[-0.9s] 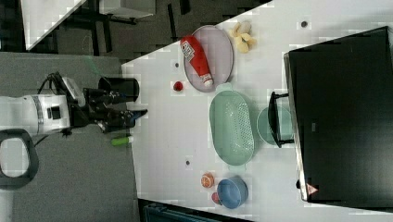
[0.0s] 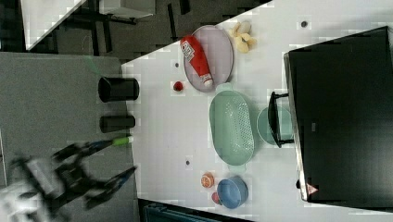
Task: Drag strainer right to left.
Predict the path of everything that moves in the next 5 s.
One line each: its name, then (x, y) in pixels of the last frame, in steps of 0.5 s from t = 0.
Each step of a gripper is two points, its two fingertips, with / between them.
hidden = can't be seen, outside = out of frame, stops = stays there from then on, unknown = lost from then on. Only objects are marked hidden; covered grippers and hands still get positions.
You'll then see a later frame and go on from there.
green oval strainer: (232, 128) (232, 128) (231, 128) (230, 129) (229, 130) (221, 129) (211, 129) (200, 131) (190, 130) (182, 128) (174, 130)
black robot gripper: (114, 142)/(136, 167) (177, 133)/(189, 158) (224, 126)/(229, 152) (224, 125)/(228, 150) (224, 124)/(228, 148) (218, 123)/(221, 146) (208, 124)/(212, 146) (199, 126)/(202, 147) (190, 125)/(192, 146) (182, 123)/(183, 144) (176, 125)/(177, 144)

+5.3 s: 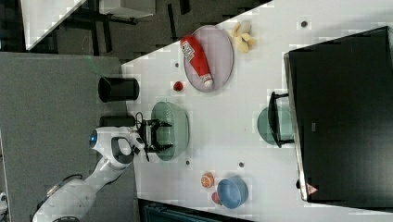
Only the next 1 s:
black robot gripper: (172, 126)/(173, 145) (167, 131)/(168, 150) (163, 136)/(163, 156)

